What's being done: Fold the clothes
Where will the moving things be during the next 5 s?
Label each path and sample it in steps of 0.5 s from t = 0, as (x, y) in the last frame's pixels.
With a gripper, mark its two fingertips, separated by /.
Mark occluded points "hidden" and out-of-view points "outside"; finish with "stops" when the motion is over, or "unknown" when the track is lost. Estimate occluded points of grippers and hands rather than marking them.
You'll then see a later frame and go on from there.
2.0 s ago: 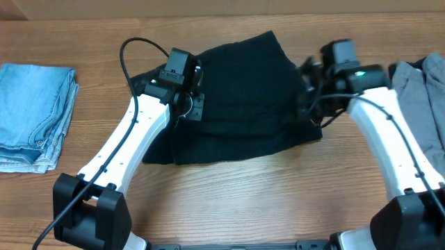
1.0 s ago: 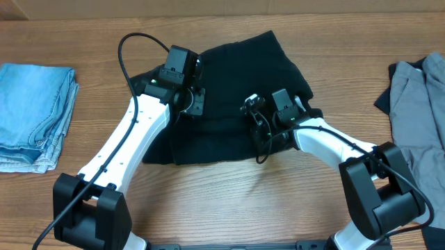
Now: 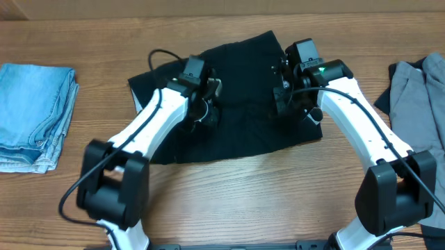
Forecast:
black shorts: (229, 107) (229, 107) (229, 107) (229, 107) (228, 106) (228, 105) (227, 104) (227, 104) (227, 104) (227, 107) (224, 116)
robot's left gripper: (213, 123)/(213, 123) (201, 123)/(201, 123) (199, 123)/(199, 123) (199, 122)/(199, 122) (193, 120)/(193, 120) (182, 121)/(183, 121) (182, 120)/(182, 120) (182, 119)/(182, 119) (177, 85)/(177, 85) (166, 76)/(166, 76) (158, 82)/(158, 82)
robot's right gripper: (279, 107)/(279, 107) (288, 94)/(288, 94) (288, 122)/(288, 122) (273, 120)/(273, 120) (280, 106)/(280, 106) (289, 96)/(289, 96) (297, 87)/(297, 87) (287, 100)/(287, 100) (303, 58)/(304, 58) (280, 84)/(280, 84) (286, 122)/(286, 122)

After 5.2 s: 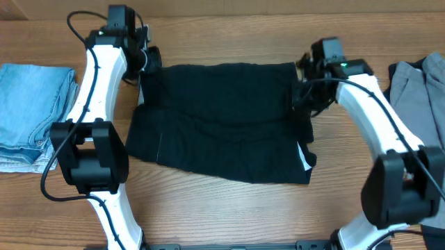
robot's left gripper: (154, 72)/(157, 71) (133, 46)/(163, 52) (144, 67)/(171, 72) (126, 63)/(153, 71) (138, 68)/(149, 65) (136, 77)/(145, 69) (158, 75)/(162, 61) (146, 63)/(153, 43) (157, 85)/(162, 68) (150, 84)/(156, 65) (151, 80)/(158, 51)
robot's right gripper: (281, 101)/(300, 103) (298, 63)/(325, 52) (274, 82)/(293, 69) stops

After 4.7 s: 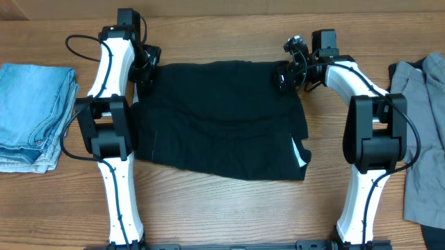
black shorts: (218, 118) (218, 118) (218, 118) (217, 117) (217, 116) (217, 115) (217, 114) (217, 117) (212, 124) (205, 131) (205, 138)
robot's left gripper: (150, 83)/(155, 63) (149, 75)/(157, 47) (140, 79)/(148, 53) (146, 70)/(146, 70) (147, 71)/(148, 69) (149, 67)/(149, 67) (149, 65)/(149, 65) (139, 68)/(139, 68) (119, 72)/(120, 72) (123, 77)/(123, 77) (125, 123)/(125, 123)
robot's right gripper: (273, 80)/(296, 69) (273, 80)/(296, 69) (273, 80)/(296, 69) (273, 80)/(296, 69) (273, 71)/(293, 61) (279, 68)/(279, 68) (280, 69)/(280, 69) (285, 76)/(285, 76) (277, 94)/(277, 94) (271, 106)/(271, 106) (265, 134)/(265, 134)

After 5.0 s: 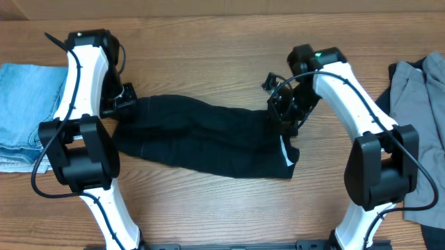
black shorts: (205, 138) (206, 142) (209, 143) (209, 143) (209, 143) (218, 143) (233, 140) (232, 137) stops
robot's left gripper: (125, 123)/(125, 123) (117, 132)/(117, 132) (89, 118)/(111, 112) (174, 99)/(175, 99) (202, 139)/(202, 139) (192, 158)/(192, 158) (189, 108)/(189, 108) (184, 130)/(184, 130) (182, 131)/(182, 131) (210, 84)/(237, 88) (231, 94)/(236, 95)
robot's right gripper: (265, 134)/(265, 134) (271, 166)/(271, 166) (266, 164)/(291, 165) (266, 142)/(266, 142) (249, 166)/(250, 166) (274, 170)/(275, 170) (310, 125)/(310, 125) (287, 140)/(287, 140) (324, 122)/(324, 122) (307, 118)/(330, 126) (300, 125)/(321, 131)

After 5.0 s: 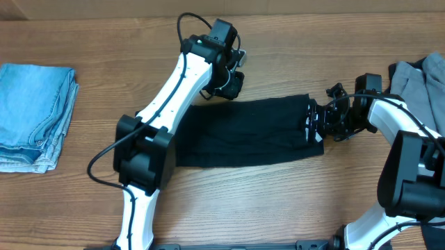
black shorts: (232, 134) (232, 134) (230, 133) (247, 123) (255, 118) (263, 112) (255, 114) (255, 114) (255, 114) (263, 108) (250, 108)
robot's left gripper: (231, 94)/(236, 95) (243, 100)/(250, 102) (244, 99)/(250, 101) (207, 99)/(210, 99) (188, 130)/(191, 130) (221, 81)/(222, 81) (275, 104)/(275, 104) (271, 114)/(271, 114) (271, 114)/(271, 114) (260, 83)/(260, 83) (192, 56)/(192, 56)
robot's right gripper: (300, 125)/(321, 131) (305, 121)/(328, 129) (294, 131)/(297, 133) (319, 119)/(320, 120) (324, 118)/(325, 118) (334, 110)/(334, 110) (322, 113)/(322, 113) (316, 101)/(344, 103) (315, 101)/(319, 102) (328, 87)/(329, 87) (279, 87)/(279, 87)

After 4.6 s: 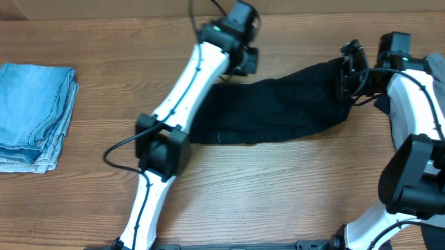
black shorts: (266, 107) (247, 108) (228, 109) (235, 109) (255, 102) (264, 99) (266, 99) (259, 101) (242, 107) (235, 110) (235, 110)
robot's left gripper: (244, 68)/(244, 68) (182, 56)/(183, 56) (171, 61)/(171, 61) (250, 108)/(250, 108) (270, 100)/(270, 100) (287, 109)/(287, 109) (274, 97)/(274, 97) (251, 61)/(251, 61) (201, 57)/(201, 57) (197, 61)/(197, 61) (196, 34)/(196, 34)
robot's right gripper: (324, 86)/(324, 86) (270, 91)/(270, 91) (242, 94)/(243, 94) (265, 84)/(266, 84) (308, 64)/(309, 64) (309, 65)/(310, 65) (309, 66)/(310, 66) (291, 74)/(292, 73) (237, 103)/(238, 102) (216, 121)/(232, 105) (237, 95)/(253, 85)

